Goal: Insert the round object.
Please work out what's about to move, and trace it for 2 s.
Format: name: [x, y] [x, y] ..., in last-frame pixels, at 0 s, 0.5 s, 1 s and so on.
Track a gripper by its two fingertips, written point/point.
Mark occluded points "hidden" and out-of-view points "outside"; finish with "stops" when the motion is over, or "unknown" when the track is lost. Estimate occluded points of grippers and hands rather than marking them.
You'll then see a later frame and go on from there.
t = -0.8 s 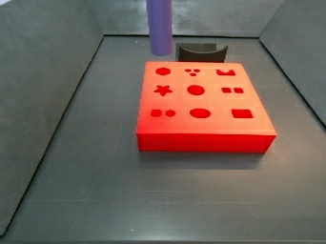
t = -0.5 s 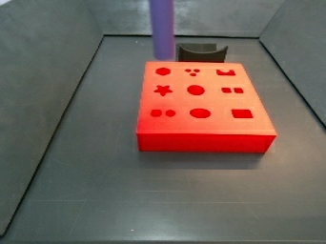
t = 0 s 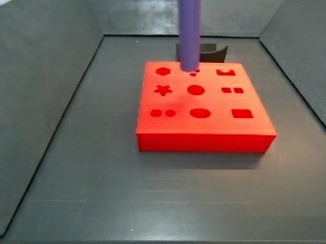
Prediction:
purple cylinder peg: [190, 26] [201, 40] [196, 52] [194, 64] [200, 75]
robot gripper: outside [197, 29]/[221, 25] [186, 38]/[210, 34] [183, 51]/[208, 47] [191, 62]/[214, 58]

